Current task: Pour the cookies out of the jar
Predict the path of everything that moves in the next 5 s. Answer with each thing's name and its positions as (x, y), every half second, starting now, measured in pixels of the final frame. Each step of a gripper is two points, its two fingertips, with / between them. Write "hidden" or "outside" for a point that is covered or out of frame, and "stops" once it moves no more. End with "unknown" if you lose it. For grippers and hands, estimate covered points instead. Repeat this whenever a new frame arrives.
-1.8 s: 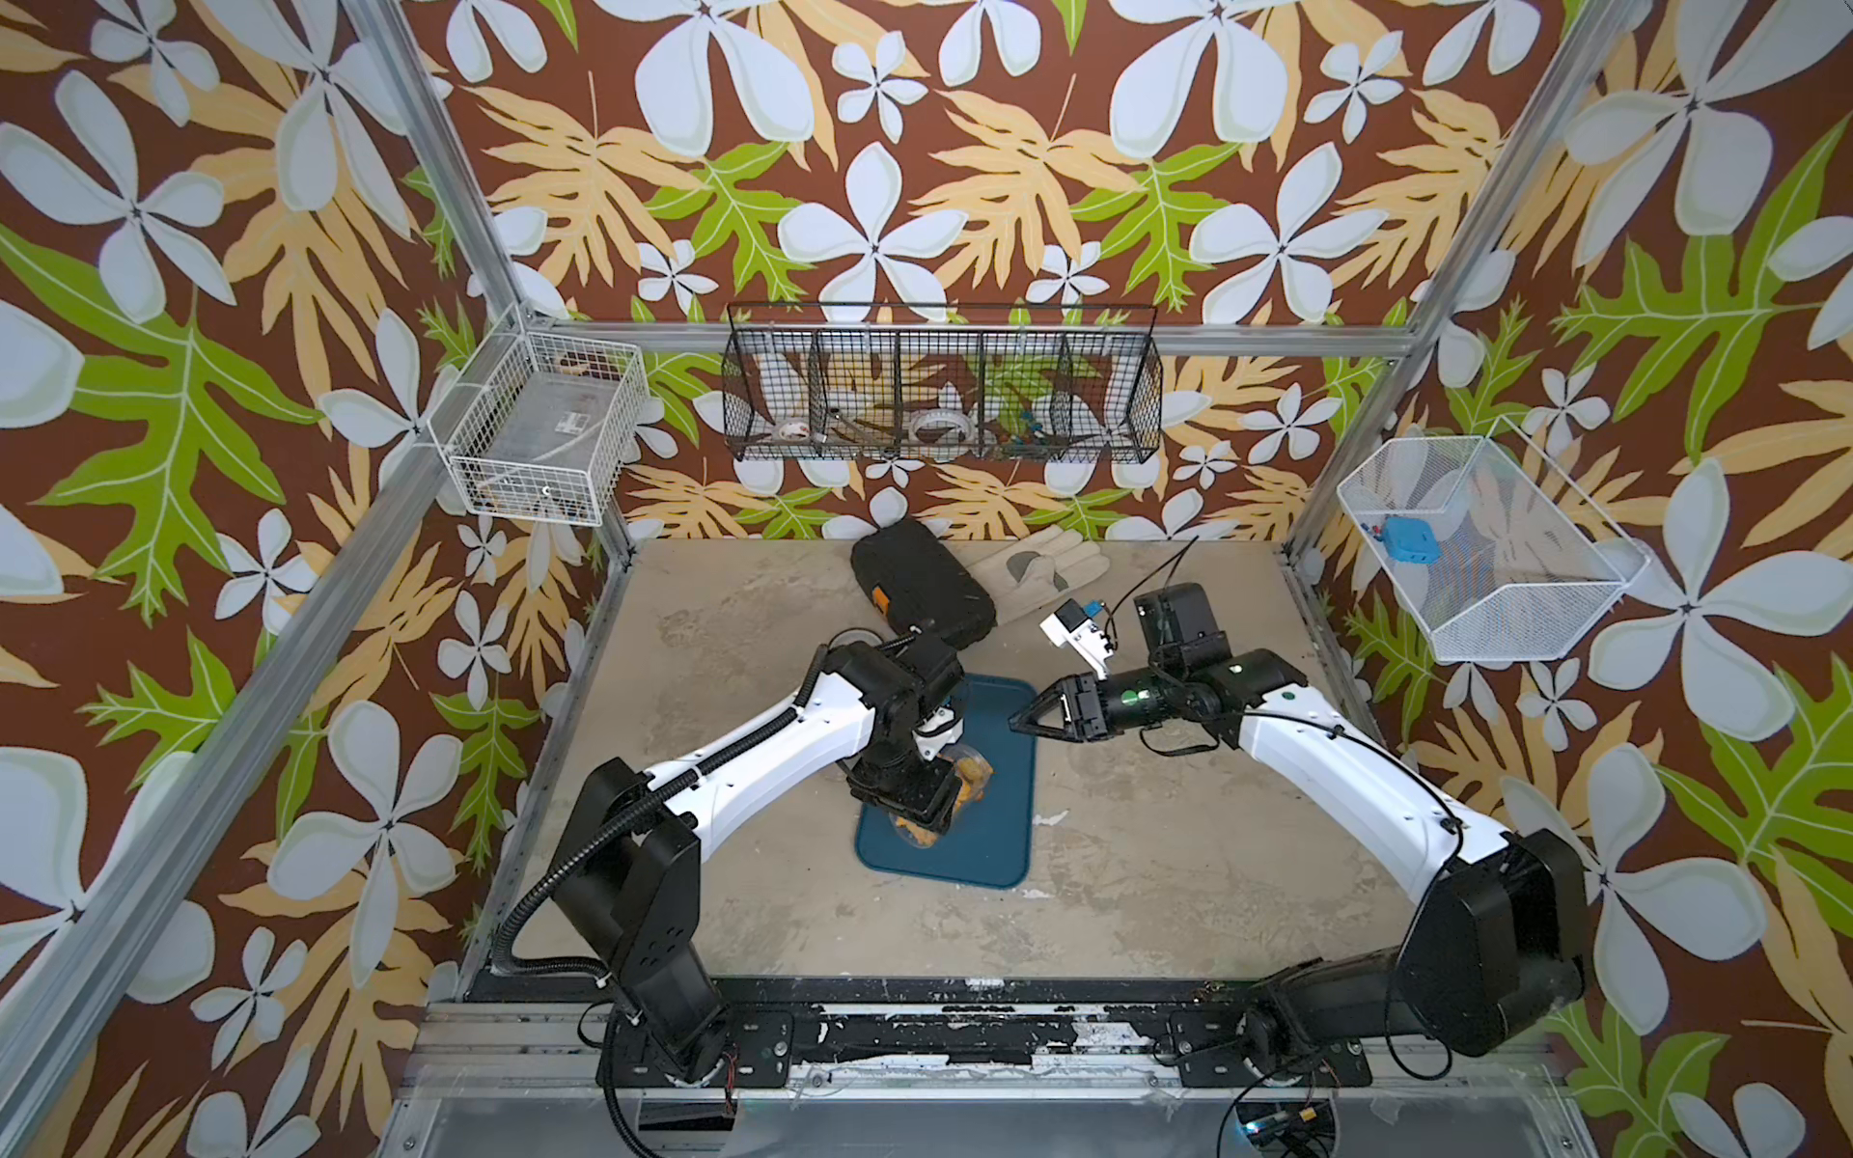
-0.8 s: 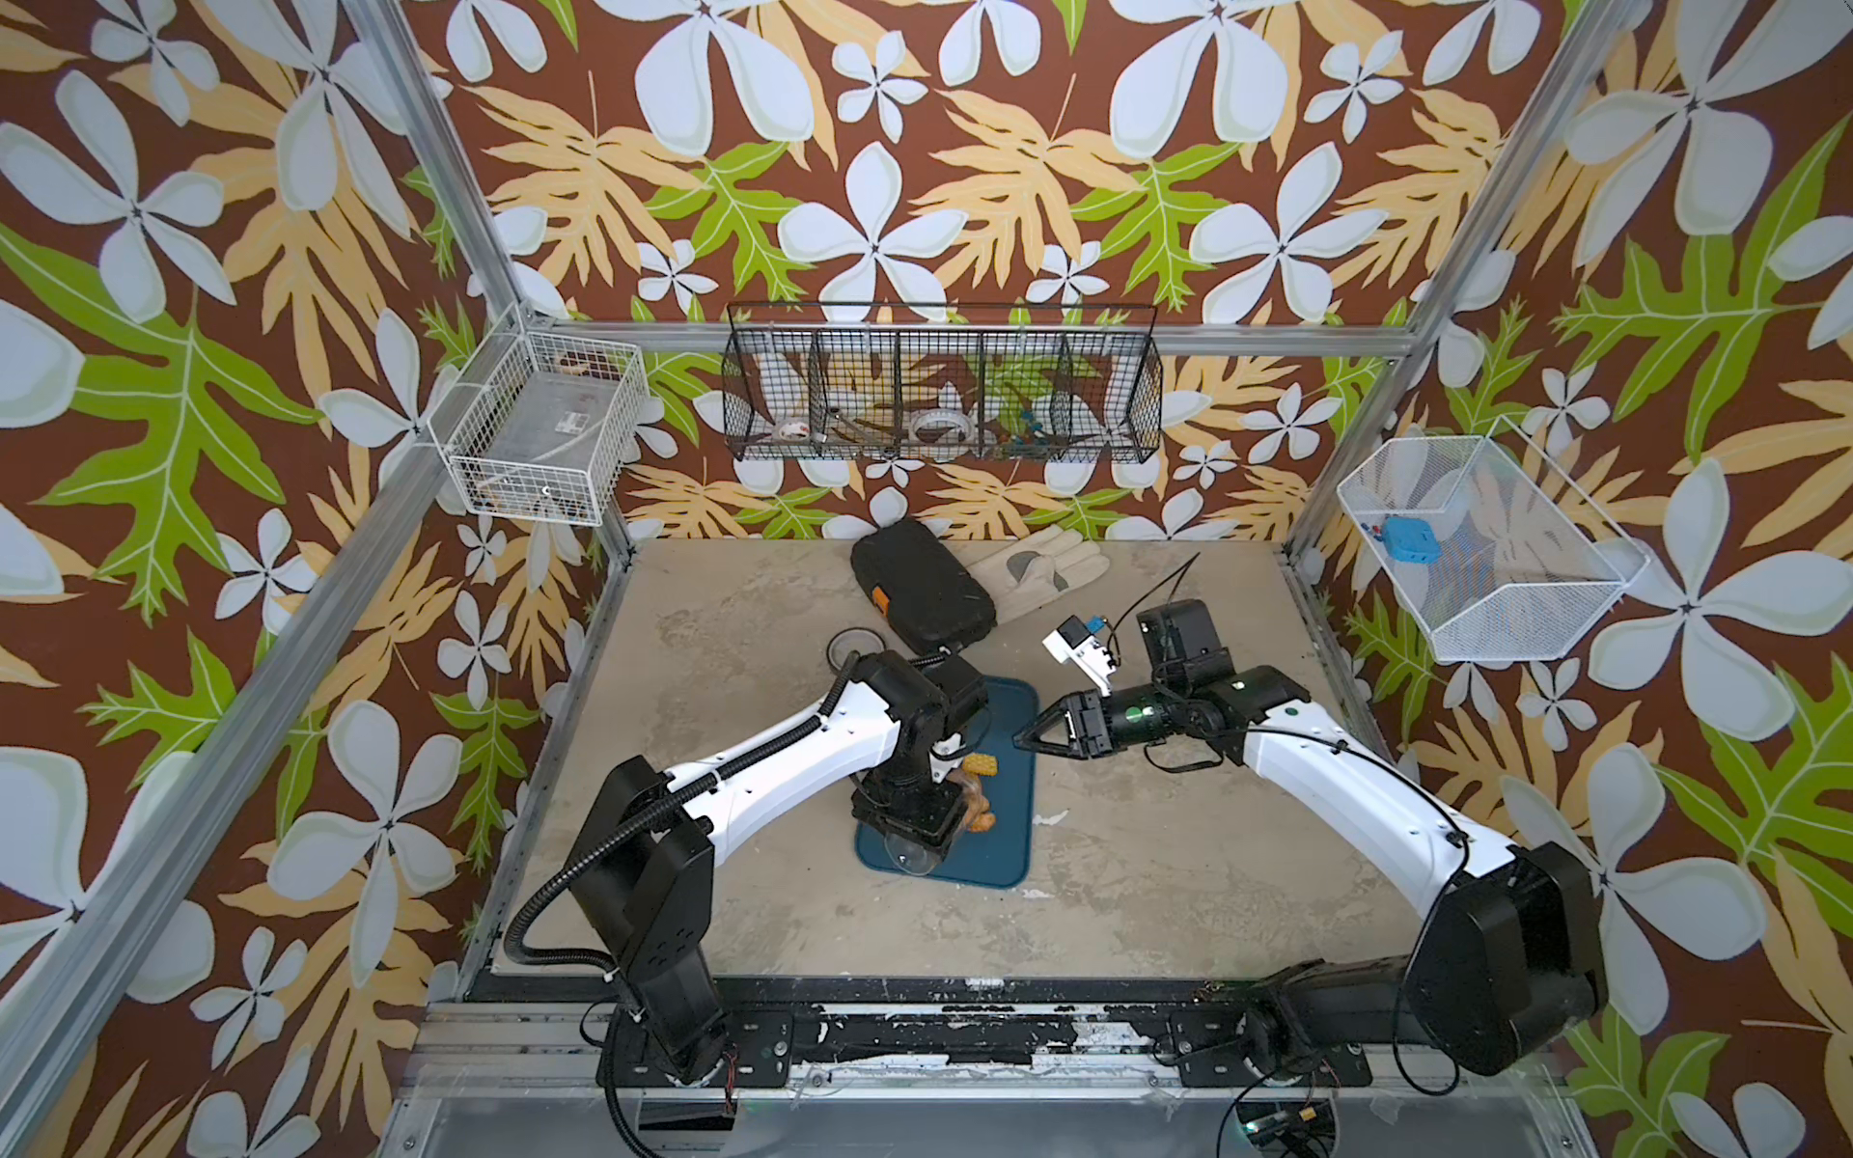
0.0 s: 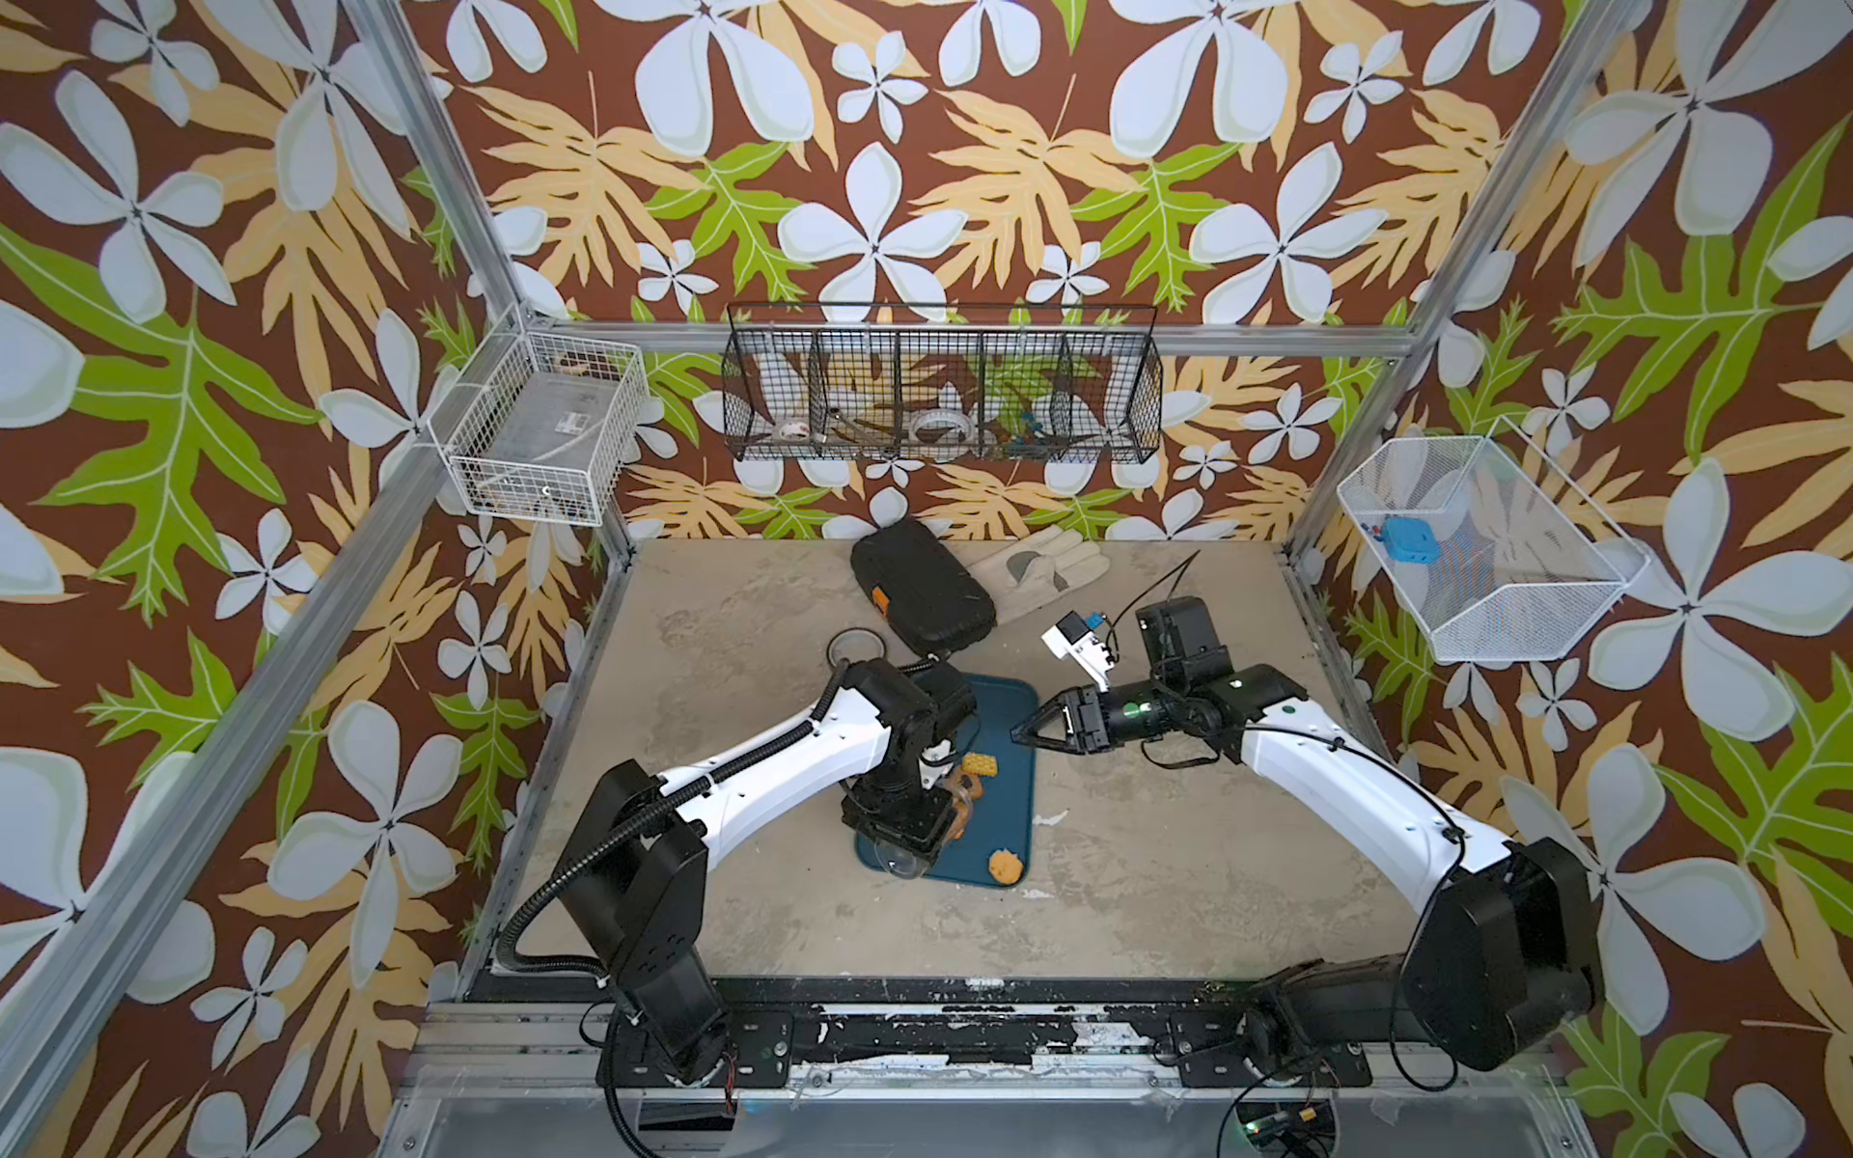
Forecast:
clear plastic jar: (912, 831) (924, 811) (938, 816) (915, 790) (925, 789) (932, 771) (939, 774) (945, 796) (949, 782) (934, 758) (916, 750)
fish-shaped orange cookie: hidden hidden (950, 787) (950, 770) (958, 768) (964, 753) (969, 757) (963, 777) (961, 760) (941, 732) (923, 767)
robot's left gripper: (882, 844)/(930, 865) (893, 824)/(941, 840) (908, 843)/(951, 839) (886, 815)/(932, 818) (888, 799)/(934, 809) (892, 802)/(938, 814) (893, 811)/(938, 826) (897, 845)/(941, 848) (932, 834)/(957, 815) (912, 792)/(935, 810) (893, 780)/(922, 800)

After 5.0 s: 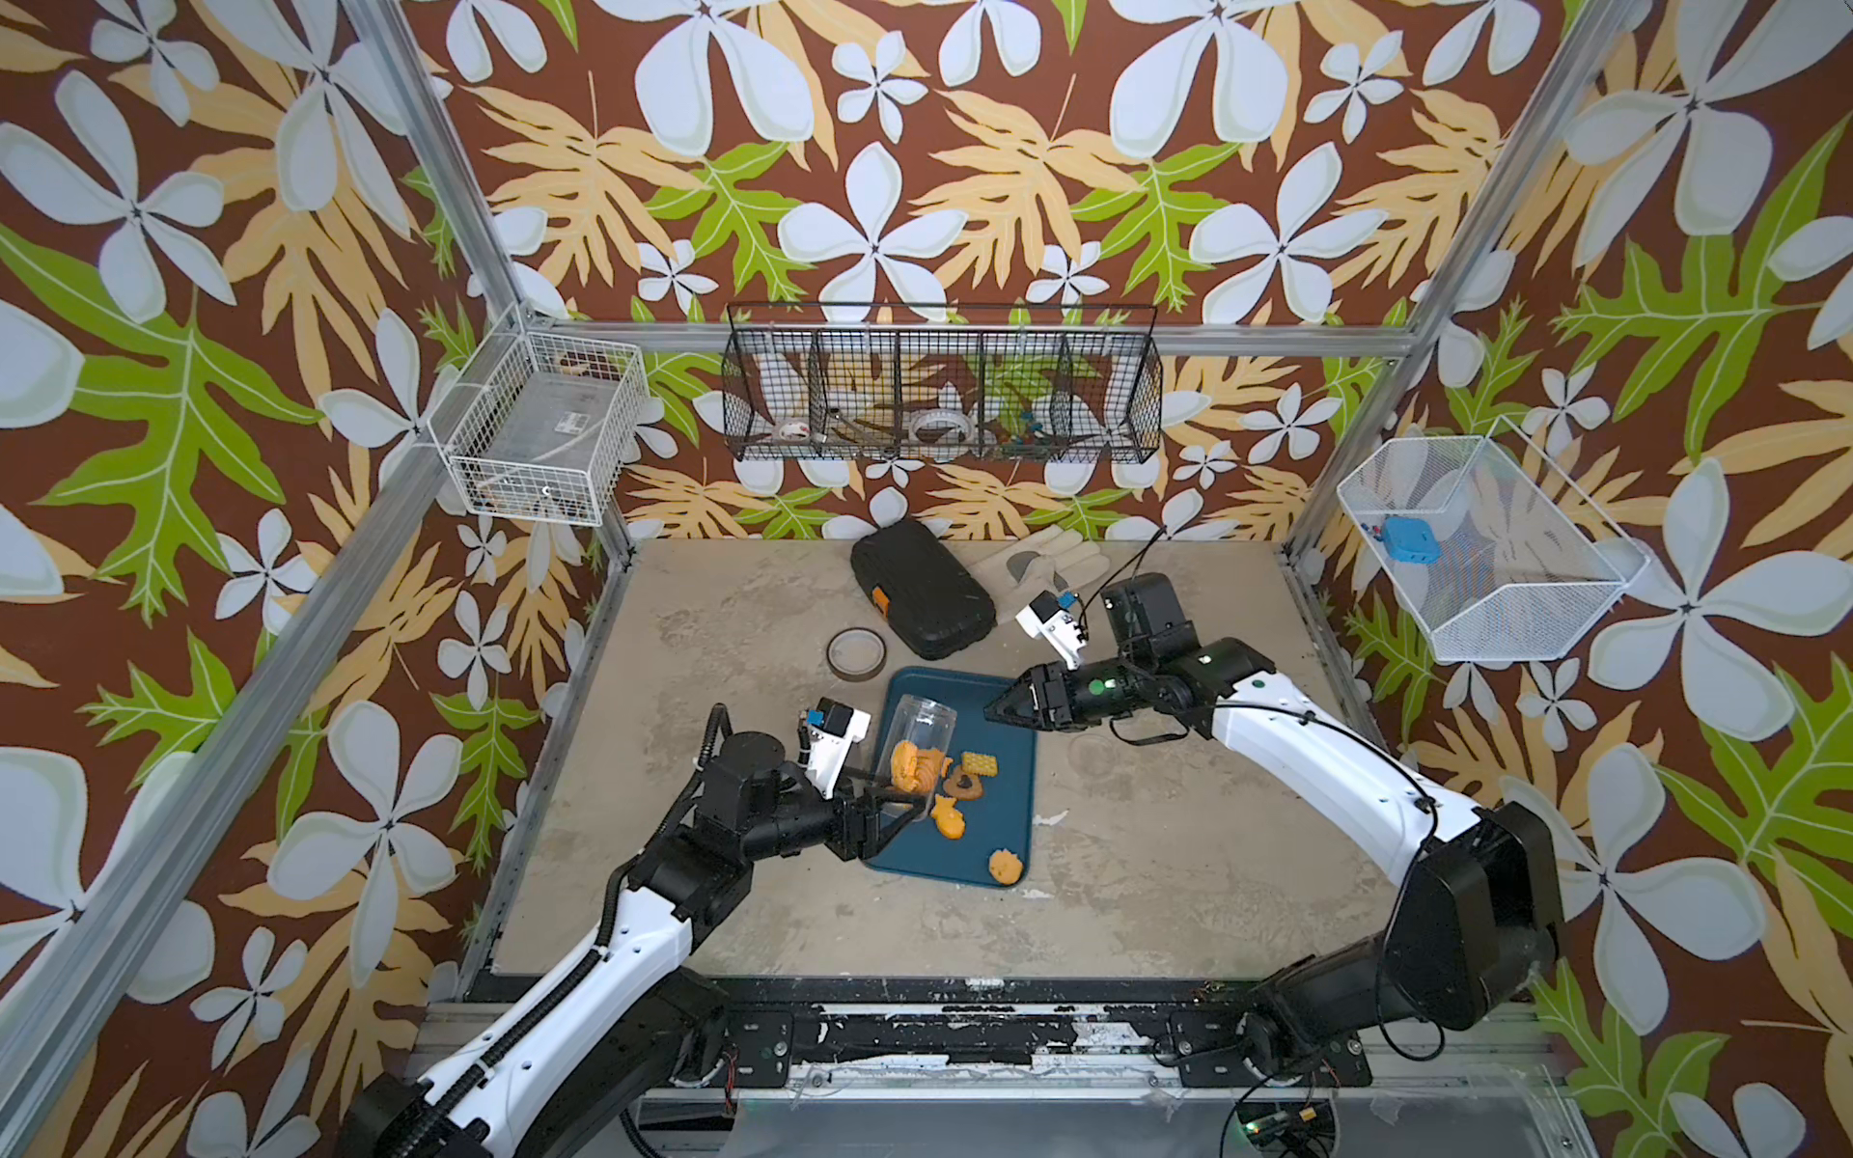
clear plastic jar: (915, 750) (923, 780) (918, 806) (919, 816) (924, 814) (921, 788) (915, 741) stops
fish-shaped orange cookie: (924, 773) (916, 824) (909, 839) (929, 804) (959, 751) stops
robot's left gripper: (892, 782)/(922, 801) (893, 824)/(931, 820) (904, 822)/(945, 813) (899, 840)/(941, 828) (897, 842)/(939, 831) (894, 828)/(936, 819) (892, 768)/(927, 787) (891, 755)/(925, 781) stops
robot's right gripper: (985, 714)/(1004, 716) (989, 729)/(1008, 730) (991, 739)/(1010, 739) (990, 740)/(1006, 738) (994, 741)/(1011, 738) (993, 730)/(1009, 728) (966, 723)/(995, 718) (926, 728)/(955, 720) (905, 702)/(932, 694) stops

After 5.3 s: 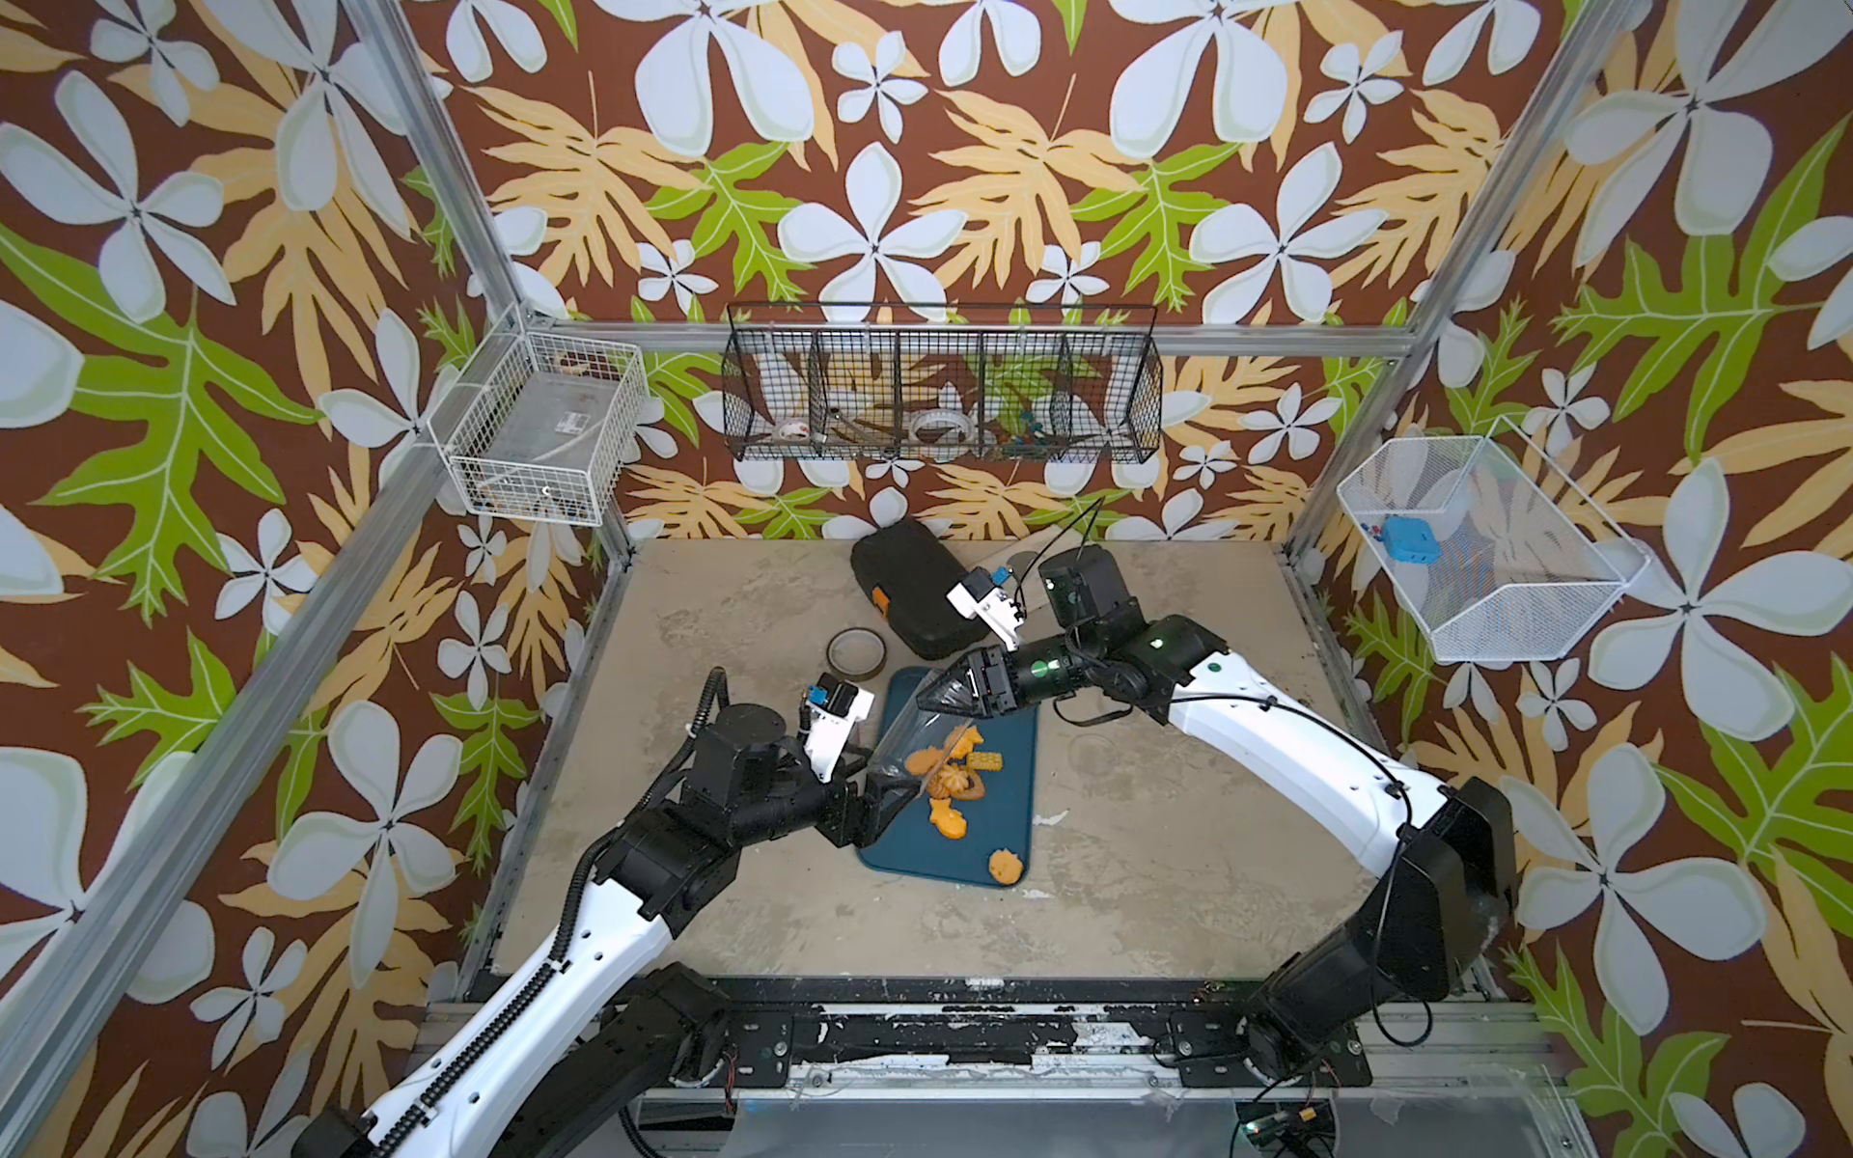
clear plastic jar: (918, 730) (963, 708) (1004, 671) (1037, 637) (1030, 627) stops
robot's left gripper: (874, 755)/(918, 786) (865, 742)/(924, 773) (857, 789)/(908, 788) (841, 800)/(896, 798) (822, 815)/(880, 812) (818, 806)/(880, 807) (796, 753)/(867, 750) (701, 755)/(777, 725) (665, 762)/(739, 727) (646, 768)/(717, 731) (669, 733)/(742, 713)
robot's right gripper: (919, 703)/(940, 701) (963, 673)/(986, 672) (1024, 677)/(1061, 662) (1031, 631)/(1070, 614) (1005, 627)/(1043, 611) (993, 624)/(1048, 601) (1097, 579)/(1164, 572) (1191, 673)/(1258, 677) (1183, 694)/(1249, 694) (1155, 716)/(1222, 704) (1156, 711)/(1225, 698)

